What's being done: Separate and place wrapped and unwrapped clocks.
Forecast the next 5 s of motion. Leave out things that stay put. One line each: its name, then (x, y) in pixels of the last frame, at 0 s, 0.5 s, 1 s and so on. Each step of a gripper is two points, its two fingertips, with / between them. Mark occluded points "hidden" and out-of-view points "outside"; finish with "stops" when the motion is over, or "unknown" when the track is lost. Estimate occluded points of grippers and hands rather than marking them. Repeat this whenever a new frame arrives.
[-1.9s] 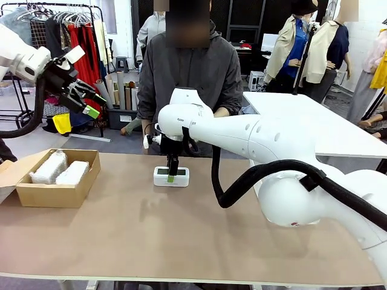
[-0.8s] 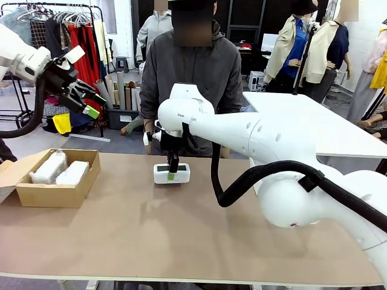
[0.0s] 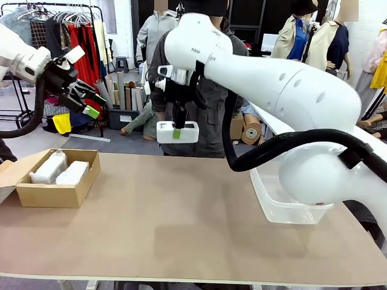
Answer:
white digital clock: (177, 132) (178, 111) (183, 107) (187, 103) (195, 98) (216, 92) (231, 96) (255, 127) (270, 149) (269, 149) (276, 147)
robot's right gripper: (175, 129)/(176, 138) (177, 107)/(176, 117) (177, 106)/(176, 116) (177, 106)/(176, 116) (196, 91)/(194, 100) (221, 84)/(215, 90) (233, 93)/(224, 98) (255, 116)/(246, 125) (277, 150)/(268, 161) (271, 143)/(261, 153) (279, 143)/(266, 149)

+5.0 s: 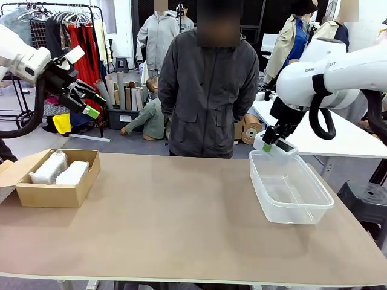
white digital clock: (276, 147) (278, 152) (283, 170) (286, 179) (286, 184) (286, 188) stops
robot's right gripper: (279, 143)/(266, 149) (284, 150)/(268, 151) (290, 170)/(272, 170) (292, 174)/(274, 173) (292, 179)/(274, 178) (294, 186)/(276, 184) (295, 190)/(277, 188) (296, 188)/(275, 186) (296, 184)/(274, 183) stops

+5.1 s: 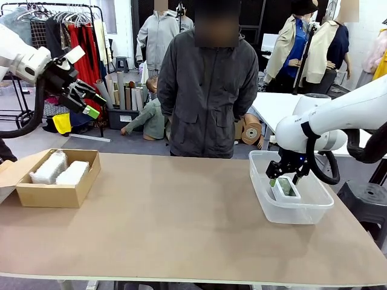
robot's right gripper: (294, 182)/(273, 183) (296, 169)/(278, 174) (282, 147)/(272, 155) (274, 129)/(271, 134) (282, 115)/(284, 119) (291, 110)/(300, 119) (291, 103)/(300, 112) stops

